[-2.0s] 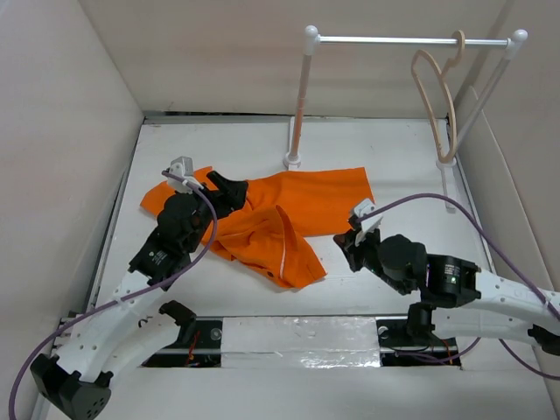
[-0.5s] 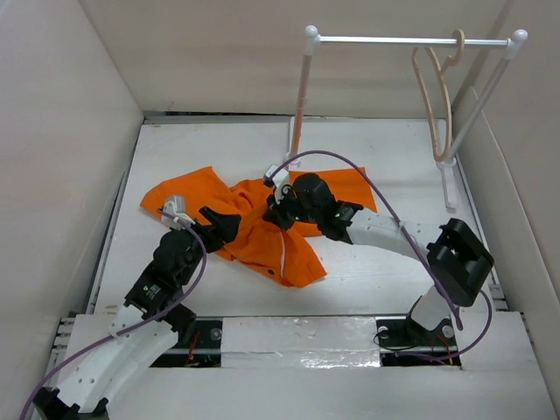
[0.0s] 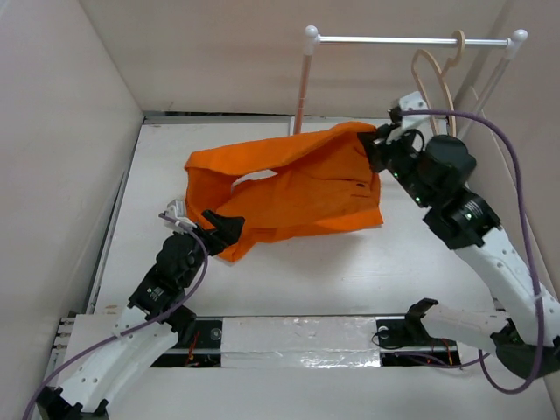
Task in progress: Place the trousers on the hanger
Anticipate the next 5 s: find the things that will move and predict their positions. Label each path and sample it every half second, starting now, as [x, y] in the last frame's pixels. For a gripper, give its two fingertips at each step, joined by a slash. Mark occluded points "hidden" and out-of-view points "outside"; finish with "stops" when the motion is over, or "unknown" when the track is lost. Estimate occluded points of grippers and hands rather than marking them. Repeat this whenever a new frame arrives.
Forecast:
orange trousers: [284, 186] [295, 205] [302, 204] [304, 203] [313, 193] [311, 228] [315, 222] [317, 220] [319, 202] [296, 236] [316, 235]
robot's left gripper: [220, 229]/[243, 218] [214, 236]/[237, 219] [217, 244]/[242, 230] [226, 212]/[229, 210] [130, 115]/[133, 112] [194, 198]/[213, 183] [249, 234]/[252, 233] [272, 251]/[278, 250] [210, 186]/[213, 185] [205, 210]/[208, 210] [280, 260]/[298, 263]
robot's right gripper: [358, 132]/[358, 132] [384, 169]/[384, 169] [389, 159]/[389, 159] [369, 168]/[369, 168] [401, 133]/[401, 133] [359, 145]/[359, 145] [380, 132]/[380, 132] [383, 129]/[383, 129] [422, 140]/[422, 140] [427, 183]/[427, 183] [430, 165]/[458, 175]

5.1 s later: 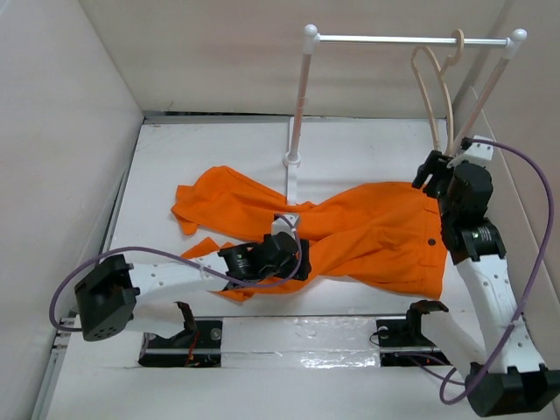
orange trousers: [319, 234] [319, 234] [319, 234] [319, 234] [319, 234] [320, 234] [331, 236] [331, 234] [331, 234] [331, 234] [314, 231]
robot's left gripper: [288, 262]/[309, 267] [208, 203]/[227, 190] [169, 230]/[179, 209] [178, 216]/[185, 200] [179, 213]/[183, 201] [187, 193]/[188, 191] [270, 187]/[272, 186] [244, 208]/[264, 200] [225, 225]/[241, 213] [231, 220]/[241, 211] [216, 191]/[218, 188]
robot's right gripper: [420, 166]/[444, 172] [306, 225]/[310, 222] [262, 262]/[270, 251] [258, 263]/[262, 258] [259, 262]/[260, 261] [261, 261]/[263, 259] [277, 244]/[280, 241] [290, 240]/[293, 238] [289, 243]/[290, 242] [285, 252]/[286, 251] [286, 255]/[286, 255]

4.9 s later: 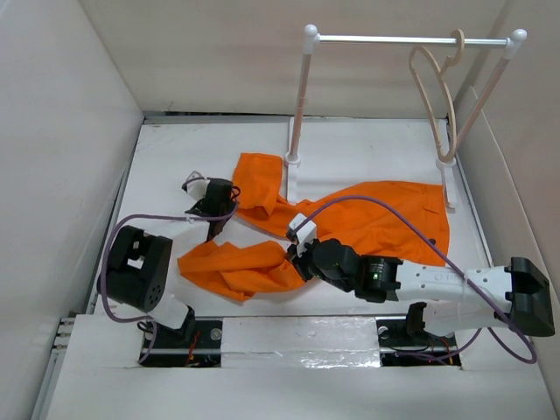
orange trousers: [331, 234] [268, 222] [259, 220] [259, 220] [265, 222] [286, 224] [296, 225] [295, 224] [295, 224] [299, 228] [305, 230]
robot's left gripper: [229, 205]/[231, 202] [141, 182]/[142, 178] [156, 201]/[161, 190] [153, 206]/[164, 185] [151, 206]/[163, 186] [168, 209]/[181, 190] [184, 218]/[192, 208] [188, 224]/[190, 220] [153, 184]/[155, 182] [125, 199]/[127, 196] [137, 188]/[149, 173]
robot's right gripper: [284, 255]/[285, 254] [287, 255]/[288, 254] [325, 212]/[347, 207] [348, 216]/[368, 218] [359, 221]/[359, 221] [411, 215]/[411, 215] [407, 223]/[407, 223] [405, 223]/[405, 223] [413, 221]/[413, 221] [448, 227]/[448, 227] [418, 207]/[429, 212]

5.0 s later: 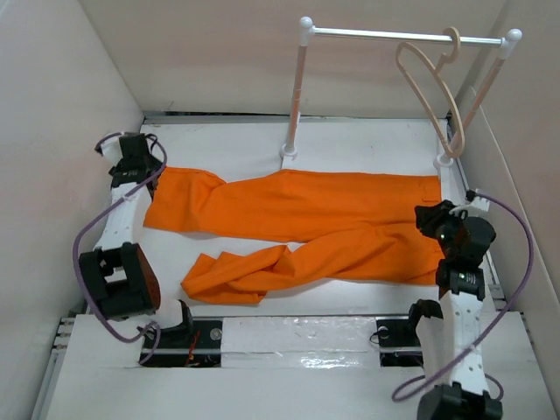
orange trousers: [305, 230] [307, 230] [307, 230] [308, 226] [313, 212] [317, 222] [316, 224] [308, 229] [316, 222] stops
robot's left gripper: [143, 181]/[154, 169] [183, 159]/[185, 157] [166, 155]/[174, 152] [172, 162]/[180, 159] [190, 155]/[197, 152] [264, 184]/[273, 183] [225, 172]/[235, 169] [142, 160]/[155, 151] [216, 201]/[227, 196] [211, 218]/[226, 202] [207, 222]/[217, 205]
robot's right gripper: [415, 206]/[419, 208] [249, 264]/[261, 246] [205, 291]/[214, 262] [197, 271]/[197, 271] [320, 182]/[320, 182] [328, 241]/[328, 241] [270, 201]/[270, 201] [242, 223]/[242, 223] [281, 190]/[291, 181] [313, 183]/[313, 183] [321, 214]/[323, 212]

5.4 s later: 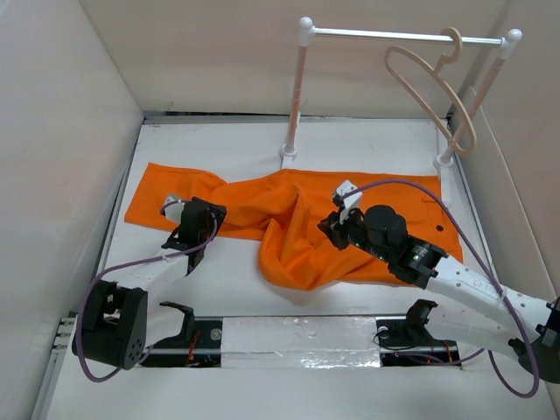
orange trousers: [316, 222] [312, 223] [307, 224] [302, 222] [298, 213] [297, 211] [297, 212] [299, 215] [300, 219] [302, 234] [303, 238]
robot's left gripper: [216, 220]/[223, 207] [218, 213]/[220, 209] [192, 172]/[194, 170] [154, 182]/[156, 180] [137, 197]/[140, 195] [144, 200]/[147, 198] [144, 202]/[147, 201] [145, 200]/[147, 198] [132, 193]/[136, 189] [131, 184]/[136, 180] [152, 216]/[161, 209]
robot's right gripper: [317, 224]/[319, 222] [318, 232]/[321, 229] [330, 233]/[346, 227] [331, 220]/[346, 220] [323, 191]/[339, 192] [430, 213]/[430, 213] [431, 245]/[439, 255] [446, 240]/[446, 240] [466, 236]/[466, 236] [483, 226]/[483, 226] [465, 219]/[465, 219]

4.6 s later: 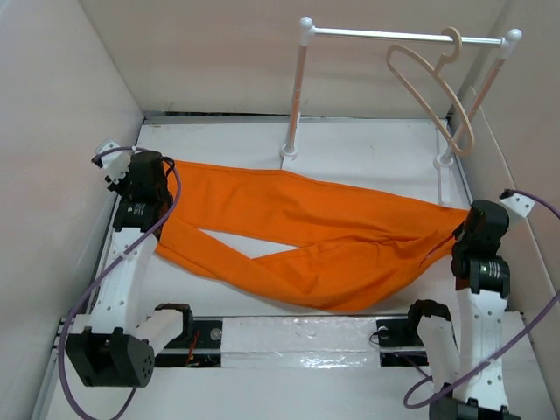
orange trousers: [303, 237] [303, 238] [301, 238] [299, 238] [299, 238] [299, 238] [298, 237] [295, 229] [296, 214] [299, 208] [302, 206]
robot's left gripper: [130, 187]/[134, 182] [157, 226]/[166, 218] [174, 242]/[178, 239] [163, 245]/[170, 238] [164, 248]/[172, 240] [167, 248]/[173, 241] [169, 243]/[171, 241] [143, 207]/[145, 204] [129, 203]/[130, 200] [121, 178]/[123, 176] [128, 174]/[130, 172]
robot's right gripper: [476, 226]/[476, 226] [459, 220]/[459, 220] [438, 213]/[438, 213] [427, 210]/[427, 210] [423, 209]/[423, 209] [422, 209]/[422, 209] [422, 209]/[422, 209] [437, 210]/[437, 210] [467, 201]/[467, 201] [470, 201]/[470, 201] [477, 189]/[477, 189]

